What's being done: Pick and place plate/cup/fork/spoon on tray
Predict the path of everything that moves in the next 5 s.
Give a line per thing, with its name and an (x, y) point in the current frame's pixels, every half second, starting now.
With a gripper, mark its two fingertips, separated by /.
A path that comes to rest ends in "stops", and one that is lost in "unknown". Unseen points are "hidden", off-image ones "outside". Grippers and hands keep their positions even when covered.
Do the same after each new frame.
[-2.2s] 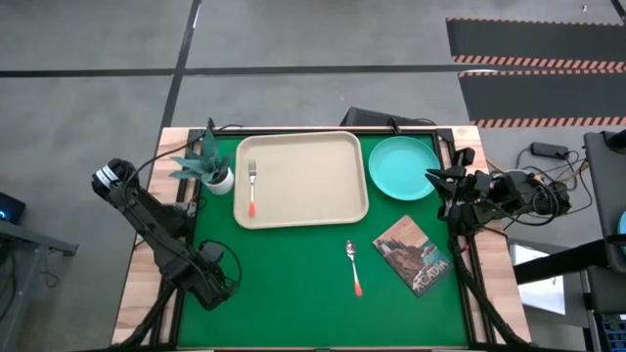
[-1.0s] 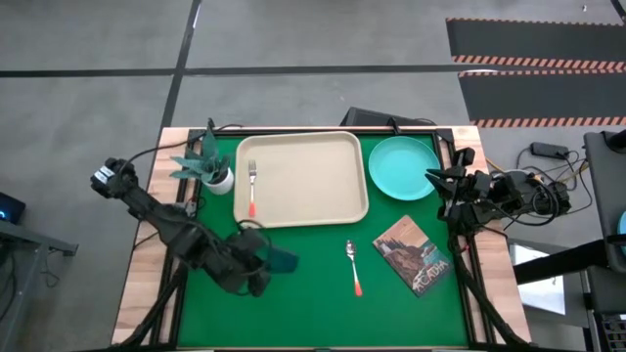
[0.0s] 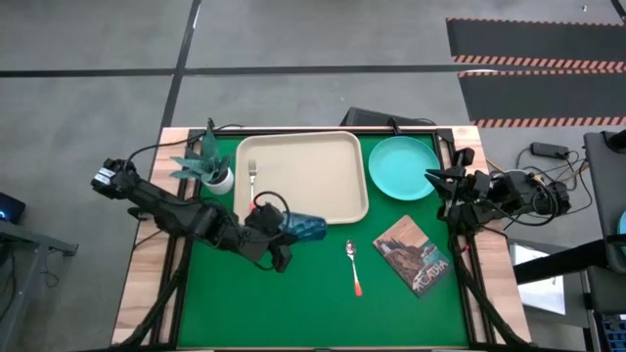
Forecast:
blue plastic cup: (305, 227) (322, 209) (323, 182) hidden hidden hidden hidden hidden hidden hidden hidden
robot's left gripper: (298, 236)/(298, 236) (315, 220)/(315, 220) (318, 192)/(318, 192) (283, 163)/(283, 163) (275, 157)/(275, 157) (273, 160)/(273, 160) (277, 161)/(277, 161) (277, 161)/(277, 161) (277, 160)/(278, 161) (280, 158)/(281, 159) (282, 160)/(283, 161)

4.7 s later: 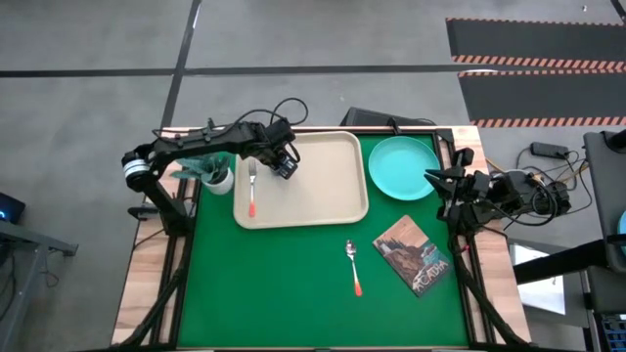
robot's left gripper: (280, 158)/(282, 159) (282, 160)/(283, 161) (282, 161)/(283, 162) (281, 160)/(283, 162) (278, 157)/(285, 163) (281, 149)/(288, 155) (301, 173)/(306, 180) (285, 174)/(289, 178) (283, 172)/(285, 175) (279, 171)/(282, 173) (276, 163)/(279, 166)

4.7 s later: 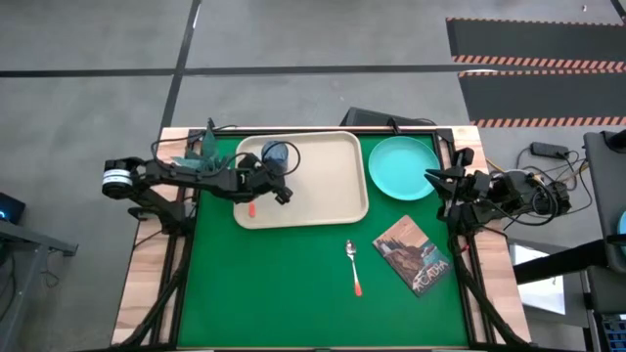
robot's left gripper: (279, 169)/(282, 172) (275, 161)/(278, 164) (270, 156)/(273, 158) (285, 174)/(287, 177) (292, 202)/(294, 206) (294, 209)/(296, 214) (296, 221)/(296, 225) (280, 217)/(280, 221) (264, 212)/(264, 216) (258, 202)/(258, 206) (250, 204)/(250, 208)

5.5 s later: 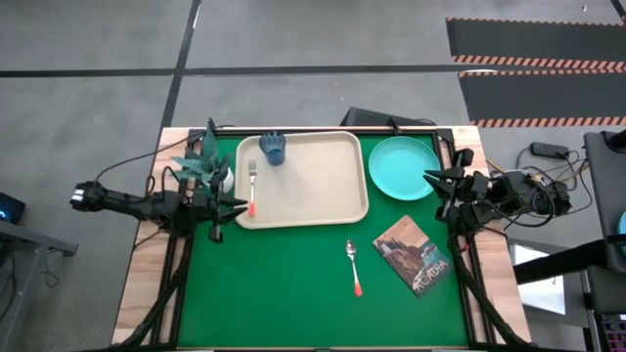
robot's right gripper: (423, 176)/(424, 173) (423, 176)/(424, 173) (423, 176)/(424, 173) (423, 176)/(424, 173) (424, 193)/(424, 190) (399, 201)/(398, 198) (368, 212)/(368, 210) (338, 226)/(338, 224) (330, 250)/(330, 248) (348, 283)/(348, 283) (344, 283)/(344, 282)

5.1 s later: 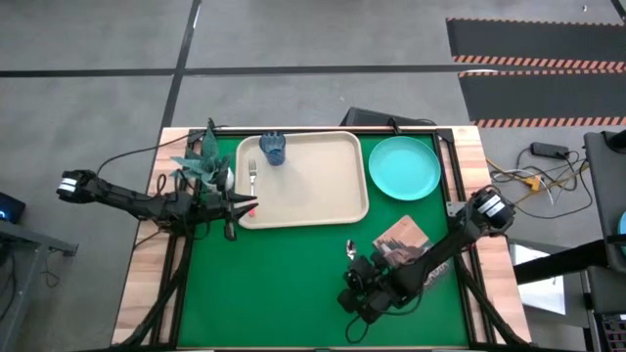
spoon with orange handle: (354, 268) (354, 268) (354, 268) (352, 269) (343, 247) (341, 203) (344, 184) stops
robot's left gripper: (256, 197)/(257, 201) (256, 197)/(257, 202) (256, 197)/(257, 201) (251, 192)/(252, 196) (236, 179)/(238, 184) stops
robot's right gripper: (342, 279)/(343, 278) (345, 270)/(354, 266) (344, 268)/(353, 264) (348, 266)/(348, 266) (338, 250)/(338, 250) (335, 187)/(335, 187) (338, 174)/(338, 174) (340, 177)/(340, 177) (341, 176)/(342, 176) (339, 172)/(346, 171) (359, 179)/(367, 174)

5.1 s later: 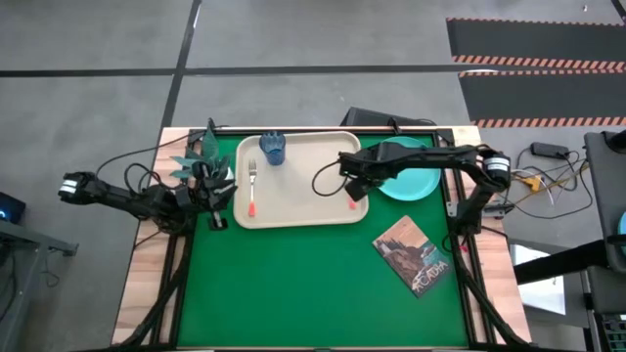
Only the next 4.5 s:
turquoise plate: (404, 168) (404, 168) (405, 168) (408, 167) (409, 163) (367, 165) (332, 171) (317, 180) (312, 182) (307, 184)
robot's left gripper: (238, 181)/(239, 186) (230, 176)/(232, 181) (228, 170)/(229, 174) (228, 170)/(230, 175) (229, 171)/(231, 175) stops
robot's right gripper: (365, 181)/(373, 175) (385, 198)/(393, 190) (383, 198)/(389, 190) (387, 194)/(387, 194) (388, 187)/(388, 187) (366, 181)/(366, 181) (334, 202)/(334, 202) (325, 207)/(325, 207) (316, 209)/(316, 209) (315, 210)/(315, 210)

